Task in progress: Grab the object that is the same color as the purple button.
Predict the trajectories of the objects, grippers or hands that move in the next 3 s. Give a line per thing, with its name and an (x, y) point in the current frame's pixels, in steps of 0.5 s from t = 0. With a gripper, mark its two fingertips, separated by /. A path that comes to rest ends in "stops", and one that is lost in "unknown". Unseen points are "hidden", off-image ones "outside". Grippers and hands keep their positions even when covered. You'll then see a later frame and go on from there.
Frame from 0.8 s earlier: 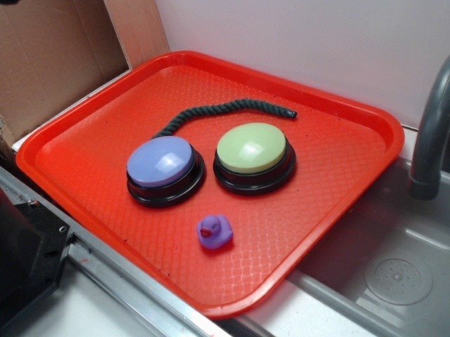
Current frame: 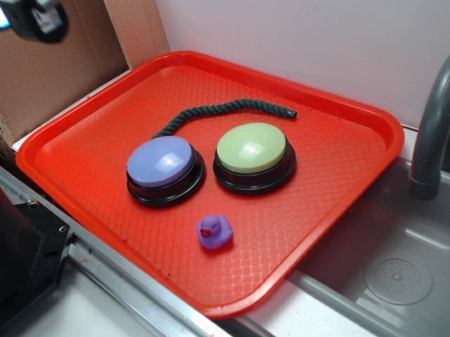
purple rubber duck: (214, 232) (214, 232) (214, 232) (207, 225) (195, 213) (183, 200) (176, 193)
robot's right gripper: (12, 24)/(53, 31) (84, 104)/(139, 97) (146, 153)/(205, 146) (189, 200)/(248, 197) (197, 229)/(255, 229) (200, 222)/(241, 221) (157, 142)/(191, 143)

